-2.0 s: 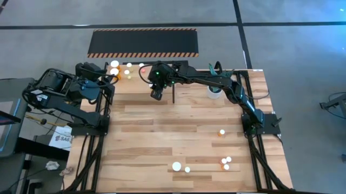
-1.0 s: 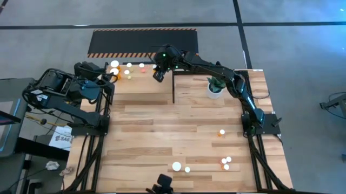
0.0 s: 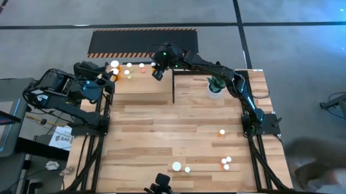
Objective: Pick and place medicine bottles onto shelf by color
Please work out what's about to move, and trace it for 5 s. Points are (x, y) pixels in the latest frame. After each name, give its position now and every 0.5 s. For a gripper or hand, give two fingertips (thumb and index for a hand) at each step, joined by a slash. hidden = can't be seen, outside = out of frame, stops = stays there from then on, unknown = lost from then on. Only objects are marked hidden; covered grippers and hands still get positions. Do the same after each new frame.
human hand on the left: outside (289, 56)/(287, 58) (226, 54)/(226, 59) (162, 31)/(163, 35) (123, 25)/(126, 29) outside outside outside outside outside outside

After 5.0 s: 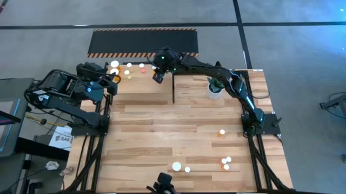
robot's left gripper: (108, 69)/(115, 73) (108, 69)/(115, 73) (108, 69)/(115, 73) (109, 70)/(115, 74) (109, 70)/(115, 74) (110, 72)/(116, 77) (118, 75)/(124, 79) (135, 83)/(141, 87) (139, 90)/(146, 93) stops
robot's right gripper: (155, 72)/(157, 68) (154, 73)/(157, 69) (154, 73)/(158, 67) (160, 75)/(163, 68) (181, 82)/(186, 76) (197, 120)/(203, 113) (230, 127)/(236, 120) (226, 127)/(231, 121) (223, 129)/(228, 123) (218, 132)/(224, 126) (220, 134)/(225, 128)

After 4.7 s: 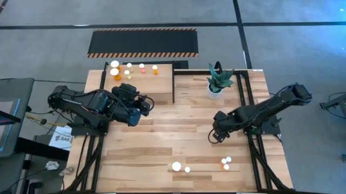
orange bottle with white cap: hidden hidden hidden hidden (199, 122) (188, 108) (172, 93) (161, 79) (157, 72) stops
robot's left gripper: (140, 92)/(146, 95) (139, 92)/(146, 95) (139, 93)/(146, 96) (139, 93)/(146, 96) (139, 93)/(146, 96) (139, 94)/(145, 97) (128, 85)/(135, 89) (119, 78)/(125, 83) (113, 74)/(119, 78) stops
robot's right gripper: (218, 133)/(224, 127) (220, 135)/(225, 128) (220, 135)/(224, 130) (220, 135)/(223, 132) (209, 131)/(211, 127) (187, 109)/(189, 105) (171, 95)/(174, 92) (159, 88)/(163, 84) (156, 82)/(160, 79) (156, 79)/(159, 76) (160, 81)/(163, 78)

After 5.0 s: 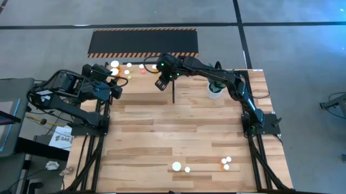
orange bottle with white cap: (159, 73) hidden hidden hidden hidden hidden hidden hidden hidden hidden (170, 120)
robot's left gripper: (112, 72)/(119, 77) (113, 73)/(119, 77) (115, 77)/(122, 82) (119, 84)/(125, 88) (120, 86)/(126, 90) (120, 86)/(126, 90) (120, 86)/(126, 90) (120, 86)/(126, 90) (120, 86)/(126, 90) (119, 86)/(125, 90) (120, 90)/(126, 94)
robot's right gripper: (160, 81)/(163, 78) (162, 94)/(165, 91) (165, 113)/(168, 109) (165, 117)/(168, 114) (165, 117)/(169, 114) (166, 119)/(170, 116) (167, 118)/(171, 116) (168, 122)/(172, 119) (168, 122)/(172, 119) (174, 120)/(179, 114) (182, 117)/(185, 109)

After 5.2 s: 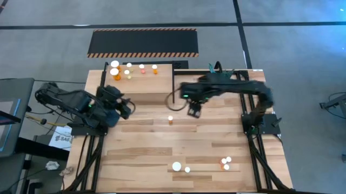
robot's left gripper: (124, 94)/(130, 98) (149, 111)/(153, 115) (176, 144)/(178, 148) (181, 151)/(184, 156) (178, 155)/(180, 161) (173, 164)/(175, 171) (169, 168)/(171, 175) (173, 157)/(176, 163) (174, 153)/(177, 159) stops
robot's right gripper: (193, 106)/(196, 98) (221, 111)/(227, 105) (226, 119)/(229, 112) (229, 131)/(230, 123) (226, 143)/(227, 136) (227, 161)/(227, 155) (224, 176)/(224, 169) (236, 167)/(232, 158) (234, 163)/(228, 154) (232, 163)/(227, 155) (230, 165)/(225, 157)

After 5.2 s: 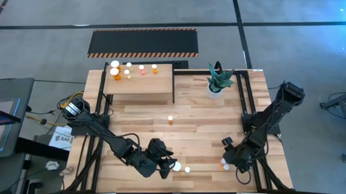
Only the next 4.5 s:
pink bottle with white cap: hidden hidden (215, 142) (193, 134) (183, 131) hidden hidden hidden hidden hidden
robot's left gripper: (174, 154)/(177, 159) (174, 154)/(177, 159) (173, 149)/(176, 155) (168, 144)/(171, 150) (166, 144)/(169, 150) (167, 139)/(170, 145) stops
robot's right gripper: (229, 164)/(225, 157) (229, 161)/(227, 157) (213, 147)/(212, 143) (189, 141)/(190, 137) (180, 134)/(181, 130) (178, 129)/(180, 125) (178, 126)/(180, 122) (179, 128)/(181, 124) (180, 134)/(182, 130) (178, 133)/(181, 128)

